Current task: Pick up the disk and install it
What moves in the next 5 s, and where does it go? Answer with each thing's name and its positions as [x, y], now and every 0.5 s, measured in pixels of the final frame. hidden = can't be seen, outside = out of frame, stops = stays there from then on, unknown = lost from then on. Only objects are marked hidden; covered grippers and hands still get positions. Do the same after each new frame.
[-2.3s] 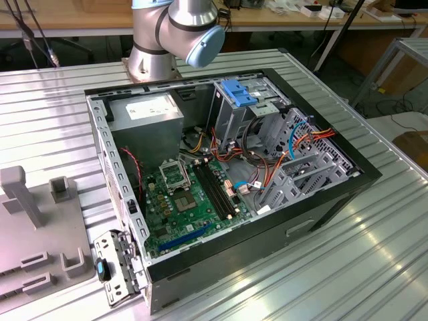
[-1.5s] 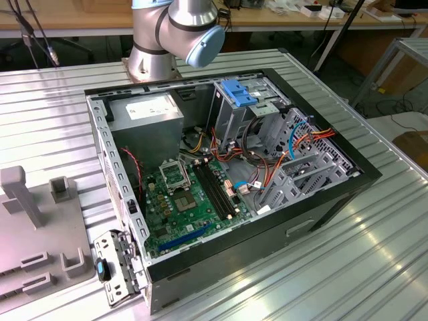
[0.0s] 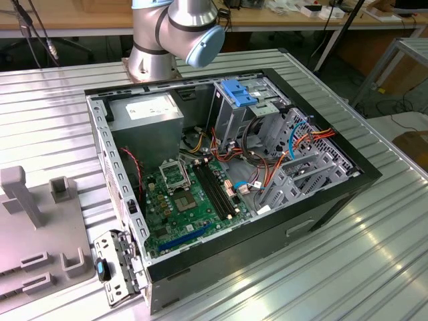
hard disk in blue caddy: hidden hidden hidden hidden hidden hidden [4, 37] [17, 33] [29, 30] [42, 27] [66, 24]

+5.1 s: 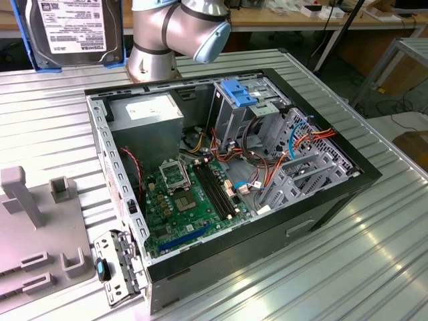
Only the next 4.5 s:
hard disk in blue caddy: [72, 24] [90, 23] [109, 22] [127, 21] [150, 20] [174, 19] [196, 18] [217, 17] [239, 16] [253, 15]

